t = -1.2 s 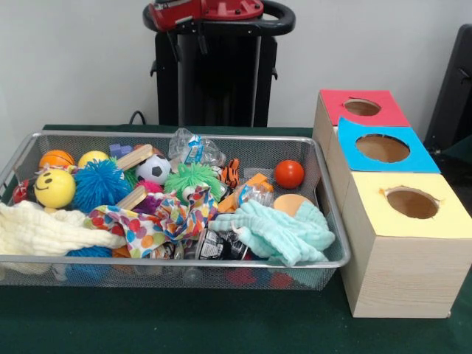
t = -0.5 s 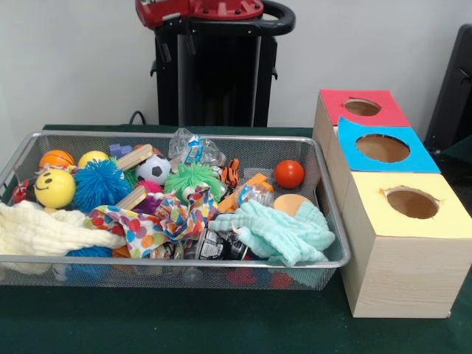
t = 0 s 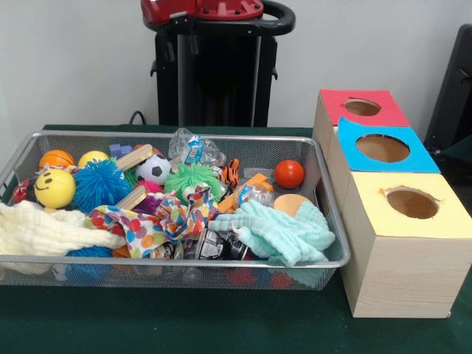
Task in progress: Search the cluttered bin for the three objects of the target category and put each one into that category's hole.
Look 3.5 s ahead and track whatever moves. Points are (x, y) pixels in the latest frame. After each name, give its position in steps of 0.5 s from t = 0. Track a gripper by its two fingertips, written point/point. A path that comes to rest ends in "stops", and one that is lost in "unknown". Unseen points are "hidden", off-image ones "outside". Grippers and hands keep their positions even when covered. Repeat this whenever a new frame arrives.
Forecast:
gripper: (195, 53)/(178, 58) (212, 51)/(195, 57) (219, 47)/(201, 53) (227, 44)/(211, 51) (234, 45)/(217, 52) (209, 39)/(191, 46) (160, 45)/(140, 49) (132, 47)/(113, 50)

